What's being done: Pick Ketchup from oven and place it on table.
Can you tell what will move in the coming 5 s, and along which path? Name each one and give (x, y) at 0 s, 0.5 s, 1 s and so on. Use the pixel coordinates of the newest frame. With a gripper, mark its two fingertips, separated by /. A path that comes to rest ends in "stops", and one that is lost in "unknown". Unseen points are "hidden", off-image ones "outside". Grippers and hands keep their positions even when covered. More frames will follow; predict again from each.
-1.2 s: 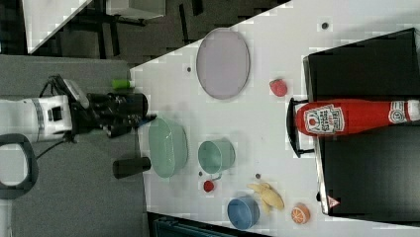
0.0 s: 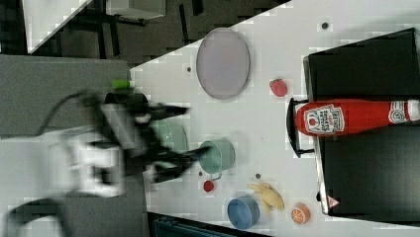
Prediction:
red plush ketchup bottle: (354, 117) (354, 117) (355, 116) (358, 114) (360, 113) (322, 102) (229, 76) (197, 89) (201, 111) (226, 118) (250, 125)
black robot gripper: (189, 110)/(211, 149) (264, 100)/(279, 144) (311, 95)/(321, 140) (317, 98)/(326, 138) (323, 101)/(330, 135) (291, 98)/(299, 128) (210, 83)/(228, 105) (186, 96)/(204, 110) (195, 116)/(207, 125) (218, 124)/(229, 134) (240, 131)/(251, 142)

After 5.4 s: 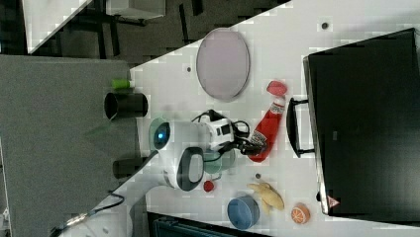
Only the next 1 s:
black robot gripper: (257, 137)/(266, 148) (187, 110)/(206, 129) (147, 110)/(164, 136)

